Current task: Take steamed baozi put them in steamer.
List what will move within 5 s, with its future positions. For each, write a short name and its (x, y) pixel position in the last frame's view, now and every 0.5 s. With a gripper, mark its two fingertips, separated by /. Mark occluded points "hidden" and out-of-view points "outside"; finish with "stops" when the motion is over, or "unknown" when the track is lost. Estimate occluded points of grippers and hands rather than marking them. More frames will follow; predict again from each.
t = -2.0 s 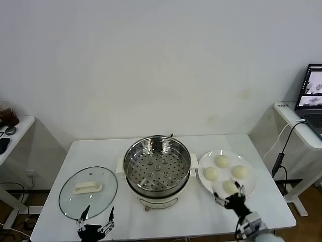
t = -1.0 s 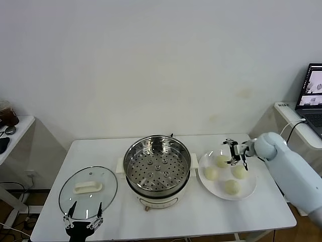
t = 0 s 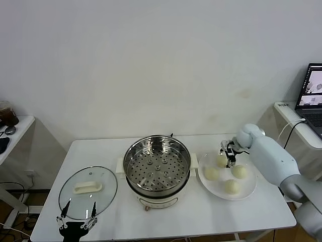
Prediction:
white steamed baozi: (222, 161) (222, 160) (214, 150) (190, 130) (161, 143) (156, 151) stops
robot's left gripper: (69, 201)/(94, 202) (67, 200)/(92, 201) (68, 198)/(93, 199) (66, 194)/(91, 195) (60, 193)/(86, 193) (58, 193)/(84, 193) (58, 193)/(84, 193) (58, 190)/(84, 190) (61, 188)/(86, 189) (58, 190)/(85, 191) (57, 191)/(83, 192)
robot's right gripper: (220, 155)/(224, 168) (222, 157)/(224, 165) (219, 141)/(222, 150) (182, 123)/(188, 132) (151, 145)/(161, 150) (151, 152)/(162, 154) (146, 152)/(163, 154) (163, 132)/(179, 144) (212, 139)/(221, 156) (215, 156)/(222, 172) (211, 162)/(217, 177)

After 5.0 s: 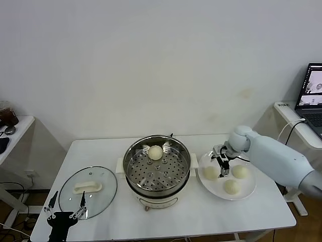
white steamed baozi: (211, 173) (212, 172) (212, 169) (209, 154) (190, 143) (162, 154) (139, 163) (139, 165) stops
robot's left gripper: (57, 191)/(83, 192) (57, 191)/(83, 191) (57, 191)/(83, 191) (62, 188)/(87, 188) (63, 184)/(89, 185) (60, 182)/(86, 183) (62, 183)/(88, 184) (62, 183)/(88, 183) (65, 182)/(91, 183) (66, 183)/(92, 185) (64, 187)/(89, 188)
robot's right gripper: (211, 162)/(217, 177) (208, 165)/(213, 178) (210, 167)/(214, 176) (212, 146)/(216, 156) (176, 131)/(180, 143) (143, 148)/(145, 160) (139, 159)/(141, 170) (141, 151)/(145, 168) (172, 138)/(180, 155) (221, 149)/(229, 167) (234, 169)/(241, 186)

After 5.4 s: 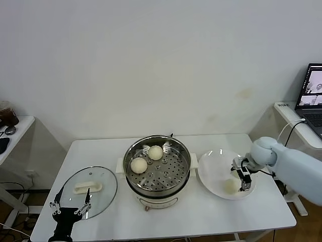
white steamed baozi: (231, 186) (230, 186) (231, 184) (227, 162) (193, 142) (160, 157) (155, 172) (155, 175) stops
robot's right gripper: (230, 174)/(237, 191) (226, 177)/(232, 192) (229, 179)/(233, 187) (227, 159)/(230, 167) (190, 133)/(196, 141) (151, 157)/(161, 162) (149, 174)/(160, 175) (148, 179)/(164, 179) (154, 157)/(174, 162) (207, 137)/(220, 152) (241, 152)/(249, 169)

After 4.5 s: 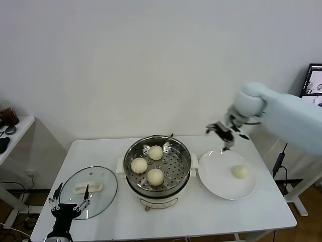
white steamed baozi: (240, 172) (240, 172) (240, 172) (240, 172) (241, 170) (236, 158) (203, 140) (172, 150) (170, 159) stops
robot's left gripper: (61, 183)/(87, 185) (62, 184)/(87, 186) (58, 186)/(84, 188) (58, 187)/(84, 188) (58, 187)/(84, 188) (61, 184)/(86, 185) (64, 178)/(89, 180) (61, 176)/(87, 178) stops
robot's right gripper: (207, 137)/(220, 152) (241, 152)/(249, 169) (242, 161)/(248, 177) (239, 163)/(244, 177) (240, 169)/(243, 176) (240, 157)/(242, 164) (206, 132)/(208, 140) (174, 145)/(176, 154) (172, 156)/(173, 163) (172, 152)/(174, 168) (171, 138)/(170, 158)

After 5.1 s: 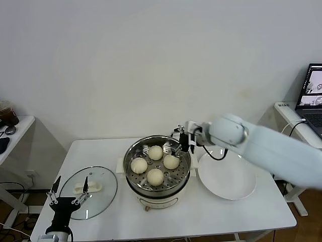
glass lid with cream handle: (88, 193) (88, 193) (88, 193) (88, 193) (88, 193) (88, 193) (88, 193) (88, 192) (82, 190) (78, 178) (97, 166)
robot's left gripper: (61, 176)/(87, 177) (60, 177)/(86, 177) (48, 181)/(76, 182) (62, 184)/(75, 194) (82, 184)/(84, 195) (85, 175)/(85, 187) (86, 170)/(87, 181) (85, 174)/(86, 179) (82, 173)/(82, 174) (65, 162)/(66, 164) (87, 143)/(88, 145)
robot's right gripper: (170, 134)/(168, 154) (179, 124)/(167, 142) (228, 149)/(208, 158) (260, 177)/(238, 180) (262, 189)/(240, 191) (259, 193)/(237, 195) (257, 194)/(236, 196) (254, 194)/(233, 196) (250, 191)/(229, 195) (244, 191)/(223, 196) (237, 191)/(217, 197)

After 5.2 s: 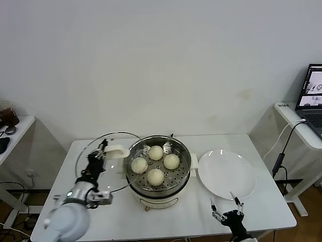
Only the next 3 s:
glass lid with cream handle: (110, 162) (132, 162) (153, 161) (156, 162) stops
robot's left gripper: (101, 141)/(102, 143) (132, 136)/(132, 138) (148, 138)/(149, 140) (153, 141)/(153, 143) (155, 142)/(155, 144) (153, 140)/(154, 146) (146, 143)/(159, 158)
robot's right gripper: (234, 191)/(214, 197) (230, 192)/(210, 197) (229, 191)/(209, 197) (228, 191)/(209, 197) stops

